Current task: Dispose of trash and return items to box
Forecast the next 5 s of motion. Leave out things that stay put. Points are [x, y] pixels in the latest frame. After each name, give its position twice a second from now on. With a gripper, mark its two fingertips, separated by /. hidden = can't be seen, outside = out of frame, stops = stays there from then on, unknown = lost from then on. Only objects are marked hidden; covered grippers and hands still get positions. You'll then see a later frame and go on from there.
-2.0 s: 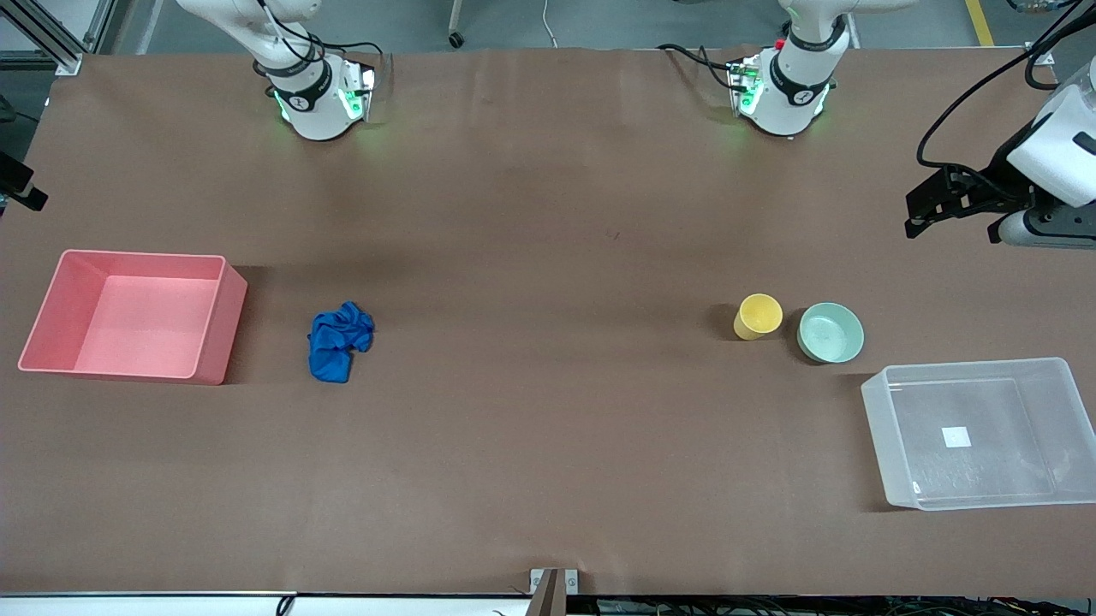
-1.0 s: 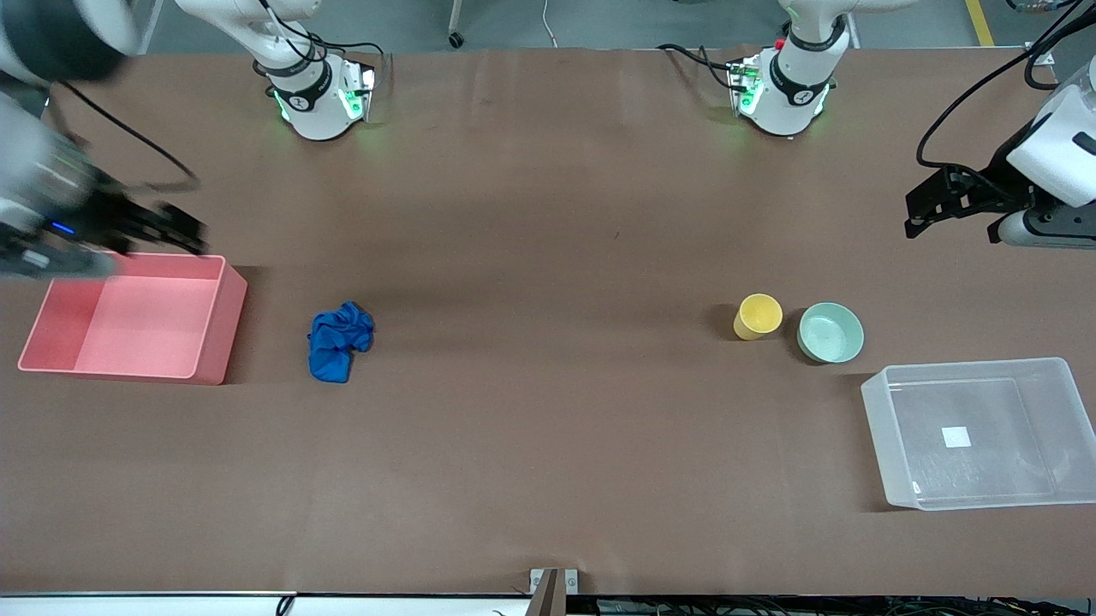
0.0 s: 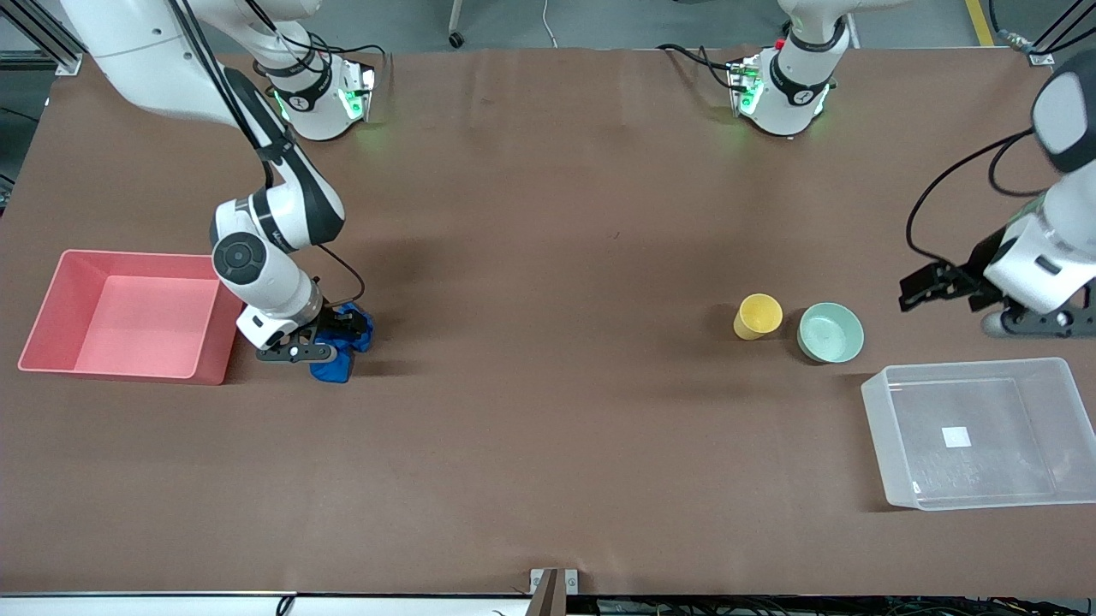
crumpled blue cloth: [339, 341] [340, 343] [341, 344] [266, 333] [189, 322] [140, 316] [151, 319] [161, 322] stops
mint green bowl: [831, 332] [831, 332] [831, 332] [828, 332] [825, 332] [840, 338] [888, 358] [937, 377] [948, 395] [941, 412] [934, 429]
robot's left gripper: [905, 307]/[969, 307] [884, 344]/[938, 345] [853, 349]/[900, 349] [833, 344]/[876, 344] [830, 343]/[856, 344] [839, 346]/[844, 346] [873, 362]/[875, 362] [964, 388]/[966, 388] [995, 420]/[997, 421] [979, 441]/[982, 441] [961, 437]/[986, 440]
robot's right gripper: [314, 337]/[358, 335] [319, 345]/[347, 345] [330, 345]/[335, 345] [240, 310]/[246, 311] [102, 308]/[109, 308] [133, 319]/[139, 318] [133, 326]/[163, 322] [93, 323]/[148, 317] [65, 274]/[127, 280] outside/[31, 207] outside/[26, 204]

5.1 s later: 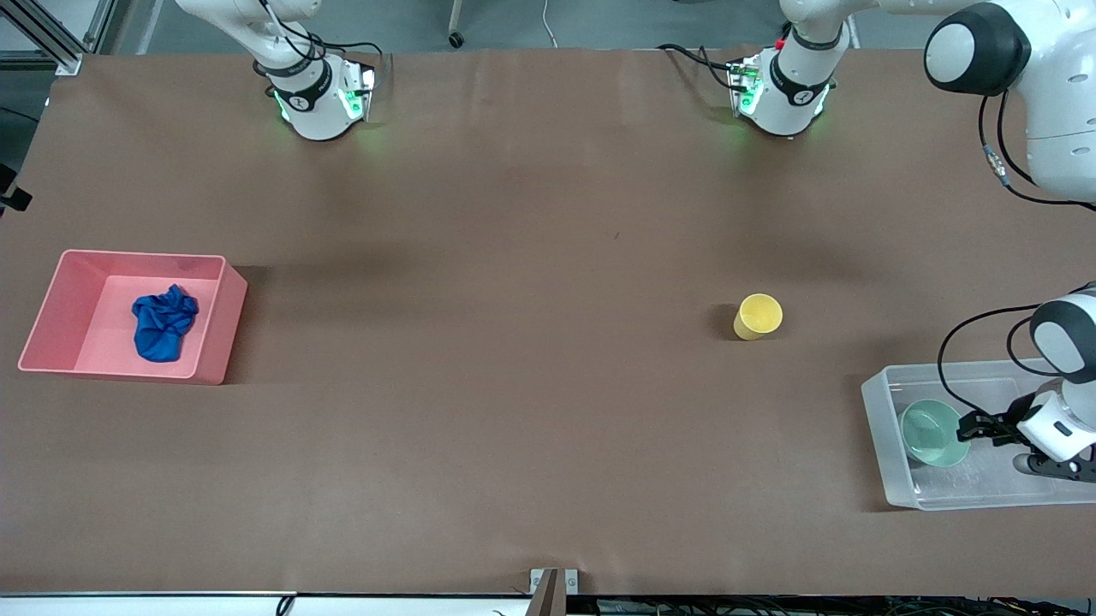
yellow cup: [757, 317] [757, 317] [757, 317] [757, 317] [757, 317] [757, 317] [761, 324] [823, 356] [939, 403] [946, 424] [932, 435]
robot's left gripper: [963, 437]/[992, 441] [977, 411]/[1029, 422] [914, 337]/[966, 349] [829, 300]/[875, 310] [782, 311]/[822, 319] [758, 319]/[789, 326] [772, 326]/[773, 327] [816, 355]/[818, 355] [962, 411]/[964, 411] [970, 432]/[972, 432] [955, 443]/[979, 447]

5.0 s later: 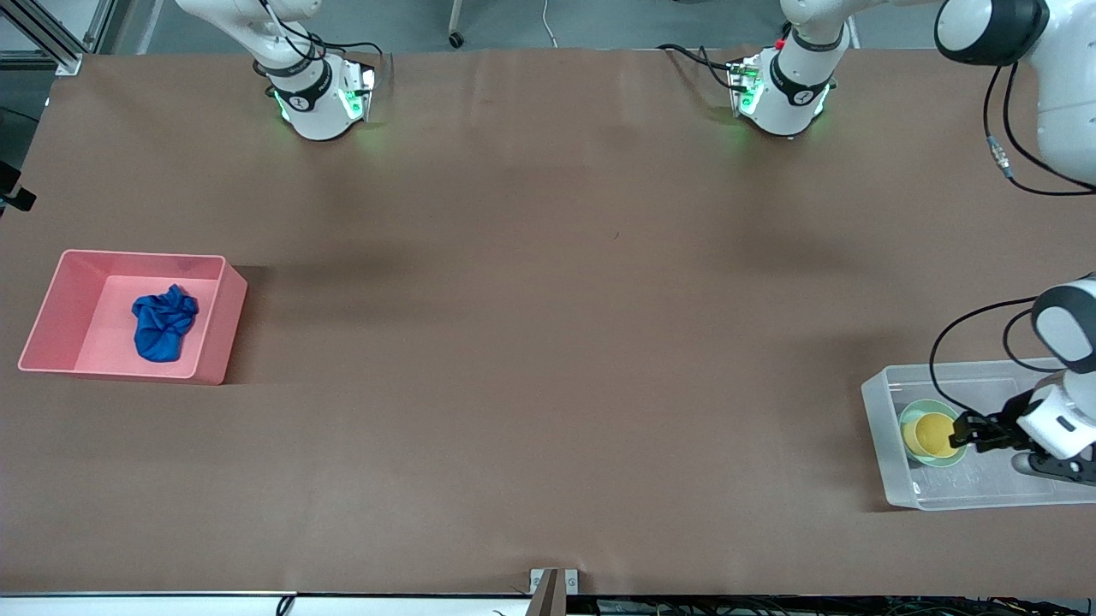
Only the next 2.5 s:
robot's left gripper: [954, 442]/[975, 446] [971, 395]/[1040, 412] [961, 290]/[1035, 307] [965, 206]/[1043, 219] [954, 221]/[1028, 229] [942, 231]/[1015, 240]

